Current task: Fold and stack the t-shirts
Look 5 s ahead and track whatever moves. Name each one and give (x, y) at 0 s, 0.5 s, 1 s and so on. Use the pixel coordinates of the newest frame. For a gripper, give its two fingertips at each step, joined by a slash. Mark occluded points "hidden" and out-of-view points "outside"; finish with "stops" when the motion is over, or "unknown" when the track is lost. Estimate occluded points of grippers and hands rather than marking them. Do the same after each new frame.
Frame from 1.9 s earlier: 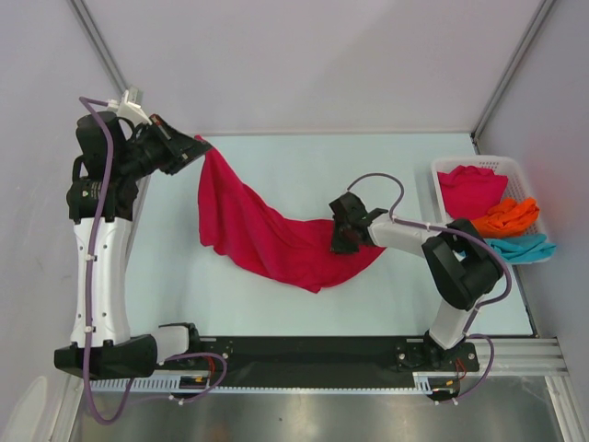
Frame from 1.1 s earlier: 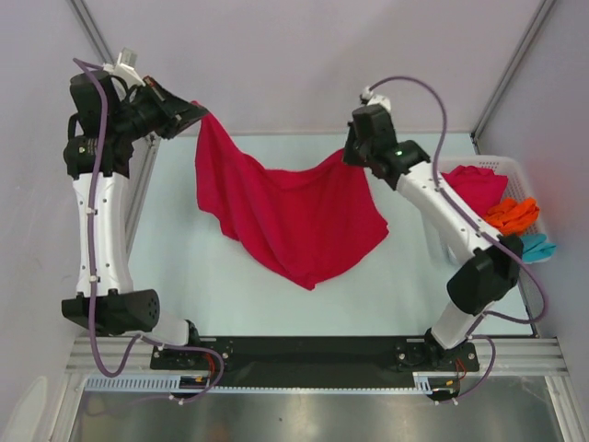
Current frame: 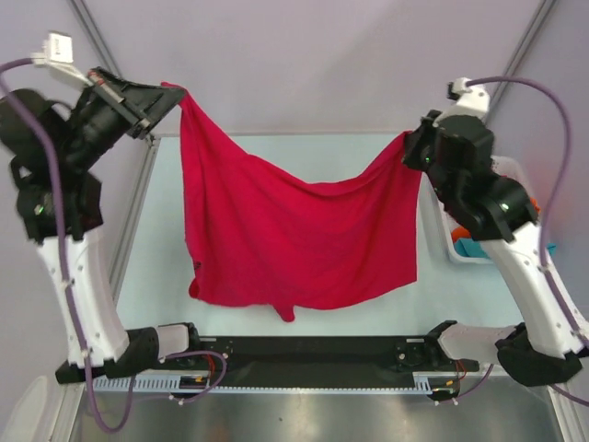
robot's left gripper: (183, 86)/(183, 86) (223, 133)/(223, 133) (221, 118)/(221, 118) (217, 133)/(228, 110) (237, 164)/(252, 144) (259, 215)/(286, 207) (256, 263)/(285, 258) (259, 284)/(285, 277) (263, 281)/(289, 274) (267, 278)/(292, 271) (268, 277)/(292, 271)
robot's right gripper: (406, 137)/(406, 137) (364, 177)/(364, 177) (370, 159)/(370, 159) (375, 155)/(390, 159) (370, 168)/(386, 172) (360, 227)/(377, 231) (358, 240)/(374, 245) (346, 256)/(363, 259) (345, 262)/(362, 265) (355, 270)/(372, 273) (348, 263)/(365, 264)

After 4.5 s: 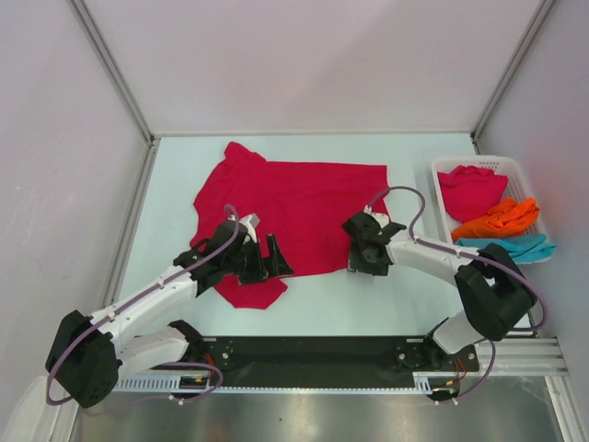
red t-shirt: (288, 221) (287, 221) (286, 220) (297, 231) (309, 244) (310, 246) (307, 242) (304, 238) stops
robot's left gripper: (268, 278)/(292, 271) (268, 277)/(292, 271) (266, 278)/(290, 271) (267, 277)/(291, 272) (267, 275)/(291, 269) (271, 292)/(278, 290) (260, 305)/(279, 299) (265, 307)/(280, 303) (269, 320)/(285, 317) (279, 320)/(279, 320) (267, 303)/(291, 302)
robot's right gripper: (355, 270)/(372, 272) (348, 263)/(365, 264) (352, 257)/(352, 257) (364, 268)/(364, 268) (382, 291)/(382, 291) (379, 293)/(379, 293) (363, 264)/(363, 264) (364, 247)/(364, 247) (360, 237)/(360, 237) (361, 231)/(361, 231) (369, 231)/(369, 231)

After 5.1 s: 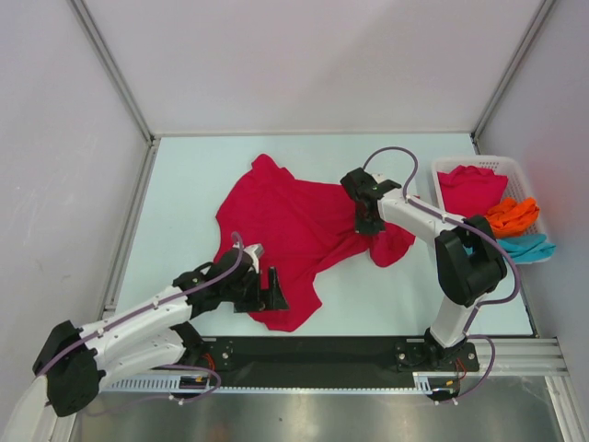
red t-shirt: (301, 235) (301, 235) (301, 235) (310, 216) (320, 166) (297, 144) (280, 133) (290, 178) (285, 129) (270, 158) (292, 203)
robot's left gripper: (262, 309)/(287, 306) (260, 324)/(282, 322) (273, 326)/(281, 325) (287, 266)/(287, 266) (231, 134)/(231, 134) (212, 101)/(212, 101) (143, 88)/(143, 88) (192, 87)/(192, 87) (190, 86)/(190, 86) (181, 114)/(181, 114) (205, 200)/(205, 200)
robot's right gripper: (369, 233)/(369, 233) (368, 233)/(368, 233) (366, 234)/(366, 234) (368, 217)/(368, 217) (392, 113)/(392, 113) (400, 106)/(400, 106) (404, 107)/(404, 107) (395, 114)/(395, 114) (388, 96)/(388, 96) (389, 152)/(389, 152) (385, 224)/(385, 224)

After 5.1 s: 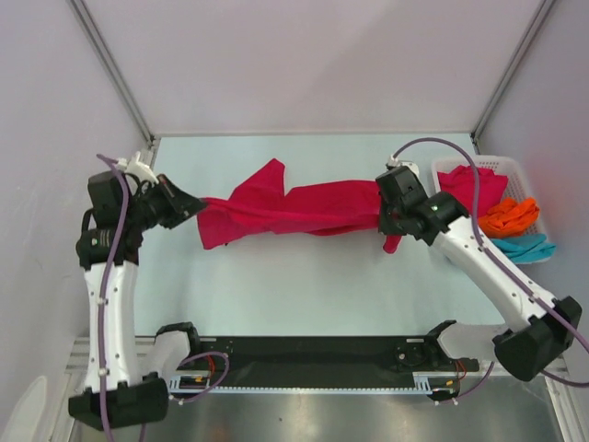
red t-shirt: (294, 208) (315, 237) (316, 238) (316, 238) (316, 238) (316, 237) (318, 235) (332, 225) stops
robot's left gripper: (206, 203)/(206, 203) (200, 227)/(221, 213) (207, 205)/(225, 186) (214, 215)/(233, 200) (215, 221)/(234, 206) (215, 222)/(235, 207) (215, 223)/(235, 208) (215, 225)/(235, 211) (215, 226)/(235, 212) (216, 239)/(237, 225) (246, 286)/(266, 273)
robot's right gripper: (386, 225)/(386, 225) (382, 245)/(398, 246) (367, 227)/(384, 229) (370, 174)/(385, 177) (382, 186)/(397, 189) (382, 189)/(393, 191) (389, 180)/(389, 180) (418, 149)/(418, 149) (411, 164)/(423, 165) (400, 164)/(413, 165) (359, 214)/(374, 213)

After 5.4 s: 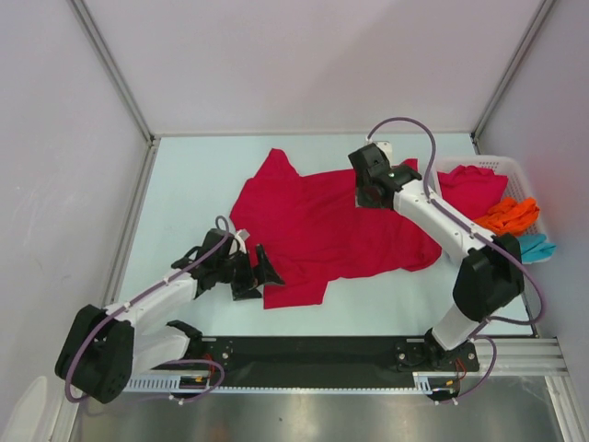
red t-shirt: (332, 227) (332, 227) (333, 226) (334, 226) (335, 220) (334, 216) (330, 214) (329, 214) (328, 213) (326, 213) (323, 224)
robot's left gripper: (262, 294)/(283, 282) (266, 298)/(288, 287) (266, 299)/(288, 289) (290, 294)/(290, 294) (291, 264)/(291, 264) (267, 248)/(267, 248) (252, 239)/(252, 239) (247, 229)/(247, 229) (247, 230)/(247, 230) (247, 231)/(247, 231) (246, 236)/(246, 236)
robot's right gripper: (365, 202)/(380, 202) (386, 210)/(402, 211) (389, 218)/(406, 220) (389, 215)/(406, 216) (389, 238)/(405, 239) (390, 272)/(407, 275) (388, 274)/(404, 276) (381, 275)/(397, 277) (377, 266)/(392, 267) (384, 267)/(384, 267) (400, 284)/(400, 284)

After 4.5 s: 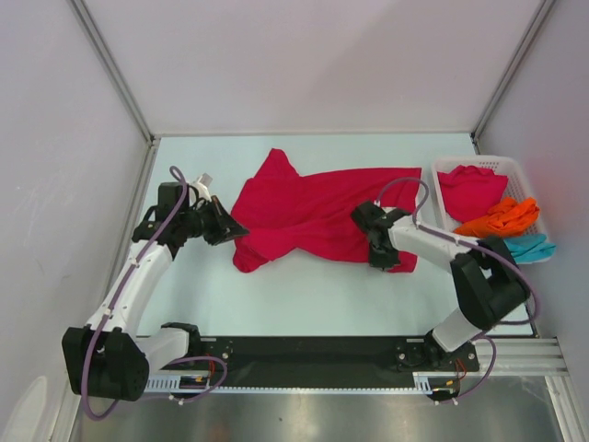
robot's left gripper: (247, 232)/(247, 232) (246, 236)/(246, 236) (247, 201)/(247, 201) (244, 199)/(253, 190) (237, 223)/(255, 207) (235, 242)/(254, 225) (234, 241)/(253, 225) (234, 241)/(253, 225) (244, 239)/(244, 239) (233, 255)/(250, 242) (217, 249)/(240, 233)
robot's right gripper: (384, 268)/(384, 268) (402, 286)/(402, 286) (392, 246)/(392, 246) (389, 238)/(396, 238) (384, 238)/(397, 237) (383, 255)/(396, 254) (388, 253)/(401, 252) (391, 248)/(399, 248) (395, 252)/(395, 252) (402, 260)/(402, 260) (403, 263)/(403, 263)

